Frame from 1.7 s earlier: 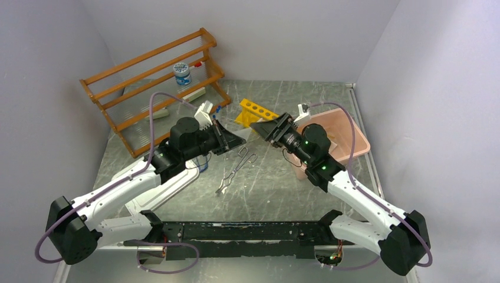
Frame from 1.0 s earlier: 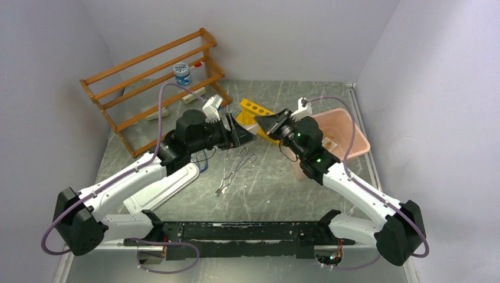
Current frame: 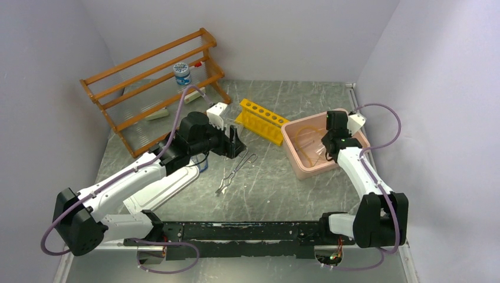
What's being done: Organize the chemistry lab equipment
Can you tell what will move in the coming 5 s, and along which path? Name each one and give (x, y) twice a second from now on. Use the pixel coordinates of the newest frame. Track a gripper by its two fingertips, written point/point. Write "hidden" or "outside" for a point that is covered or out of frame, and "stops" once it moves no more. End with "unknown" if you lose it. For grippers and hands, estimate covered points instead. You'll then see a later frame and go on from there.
metal tongs: (236, 170) (236, 170) (236, 170) (236, 170) (236, 170) (236, 170) (237, 169) (239, 168) (240, 170) (241, 170) (240, 156)
robot's left gripper: (230, 140)/(245, 147) (229, 142)/(245, 148) (229, 144)/(244, 151) (227, 157)/(241, 162) (213, 180)/(225, 184) (213, 190)/(219, 192) (219, 192)/(220, 193) (221, 193)/(221, 193) (226, 189)/(227, 189) (228, 189)/(228, 190) (223, 175)/(232, 178)
robot's right gripper: (332, 141)/(333, 141) (347, 147)/(348, 148) (344, 141)/(351, 147) (336, 121)/(347, 128) (291, 118)/(302, 121) (264, 133)/(274, 134) (259, 144)/(269, 146) (250, 155)/(260, 158) (241, 167)/(252, 173) (238, 169)/(244, 173) (235, 159)/(235, 159)

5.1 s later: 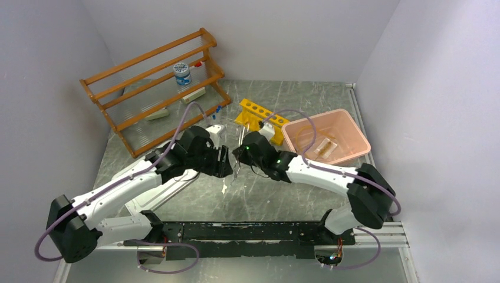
metal tongs: (240, 152) (290, 114) (321, 143) (320, 147) stops
blue safety glasses: hidden (199, 158) (199, 158) (199, 158) (199, 158) (199, 158) (199, 158) (202, 157) (213, 147) (224, 138) (230, 136)
robot's left gripper: (221, 167)/(232, 171) (220, 149)/(233, 154) (219, 151)/(232, 156) (221, 152)/(233, 158) (221, 155)/(234, 161) (199, 154)/(219, 155) (192, 152)/(210, 148) (201, 153)/(207, 152) (211, 143)/(215, 142) (229, 132)/(232, 132) (233, 135)/(236, 136)
robot's right gripper: (235, 152)/(235, 152) (286, 112)/(286, 112) (330, 127)/(330, 127) (320, 137)/(320, 137) (316, 138)/(318, 143) (321, 124)/(327, 134) (318, 123)/(325, 132) (312, 128)/(319, 135) (297, 127)/(306, 133) (243, 130)/(249, 132) (234, 122)/(236, 123)

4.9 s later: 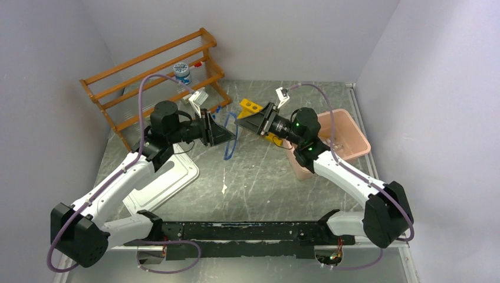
blue safety glasses: (230, 136) (232, 134) (247, 118) (293, 125) (319, 146) stops
robot's left gripper: (233, 135)/(235, 136) (233, 134)/(237, 137) (225, 126)/(234, 133) (215, 128)/(228, 135) (215, 139)/(228, 144) (215, 139)/(228, 144) (214, 140)/(227, 145) (190, 146)/(208, 145) (168, 128)/(187, 125) (138, 121)/(159, 114) (130, 126)/(152, 119)
robot's right gripper: (235, 121)/(238, 123) (234, 124)/(234, 124) (247, 111)/(247, 111) (297, 102)/(297, 102) (326, 131)/(326, 131) (322, 132)/(322, 132) (322, 133)/(324, 137) (324, 114)/(330, 121) (255, 122)/(265, 123) (198, 166)/(211, 161) (186, 169)/(196, 165)

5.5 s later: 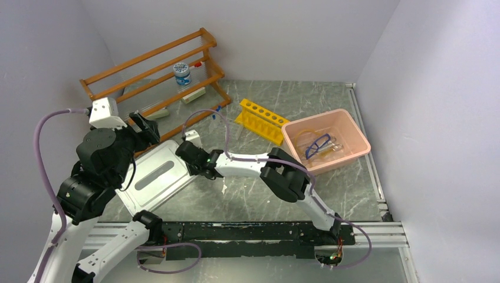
white plastic lid: (158, 179) (185, 176) (225, 174) (232, 169) (232, 169) (230, 170) (225, 178) (222, 187) (229, 188) stops
robot's left gripper: (133, 126)/(155, 120) (149, 135)/(170, 129) (176, 164)/(195, 160) (182, 176)/(199, 172) (185, 175)/(200, 171) (189, 162)/(206, 159) (192, 154)/(208, 151) (193, 156)/(209, 153) (201, 172)/(216, 170) (199, 172)/(214, 170) (202, 176)/(215, 175)
robot's right gripper: (191, 168)/(197, 165) (220, 175)/(223, 173) (262, 177)/(266, 176) (262, 171)/(267, 170) (262, 174)/(269, 172) (259, 178)/(273, 178) (246, 182)/(259, 188) (254, 185)/(256, 187) (261, 181)/(263, 182) (259, 174)/(262, 175) (253, 173)/(256, 174)

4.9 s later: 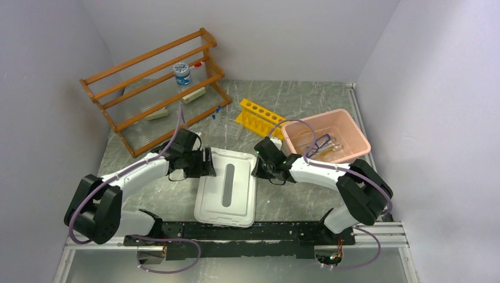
white plastic lid: (227, 187) (233, 179) (237, 161) (238, 133) (240, 123) (241, 121) (253, 115) (275, 107) (313, 119) (326, 132) (325, 137)
robot's left gripper: (201, 176)/(215, 174) (214, 165)/(215, 165) (219, 145)/(221, 145) (215, 119)/(217, 119) (217, 109)/(220, 109) (217, 106)/(219, 107) (218, 103)/(226, 103) (197, 97)/(215, 98) (211, 119)/(224, 120) (214, 124)/(226, 126) (214, 125)/(226, 126)
robot's right gripper: (254, 173)/(256, 174) (258, 170)/(260, 170) (253, 148)/(265, 150) (263, 118)/(276, 121) (273, 111)/(283, 114) (270, 114)/(274, 114) (277, 110)/(281, 111) (307, 105)/(311, 109) (345, 123)/(349, 127) (356, 141)/(359, 146) (357, 149)/(361, 158)

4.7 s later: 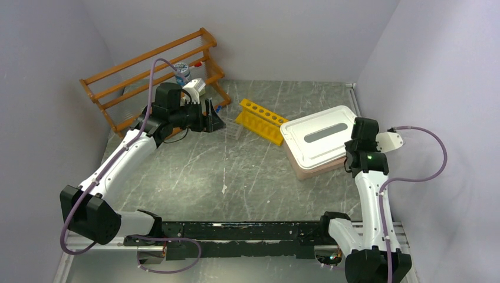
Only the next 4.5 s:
robot's left gripper: (214, 124)/(226, 126) (215, 126)/(226, 127) (216, 130)/(227, 131) (214, 134)/(225, 136) (210, 133)/(222, 134) (206, 135)/(219, 136) (206, 135)/(219, 136) (206, 136)/(219, 136) (209, 137)/(221, 137) (201, 124)/(216, 127)
robot's right gripper: (355, 145)/(358, 151) (359, 150)/(365, 161) (321, 119)/(337, 128) (273, 116)/(293, 116) (279, 119)/(297, 118) (290, 121)/(305, 122) (296, 120)/(311, 123) (328, 124)/(344, 133) (338, 124)/(351, 137) (315, 119)/(333, 128)

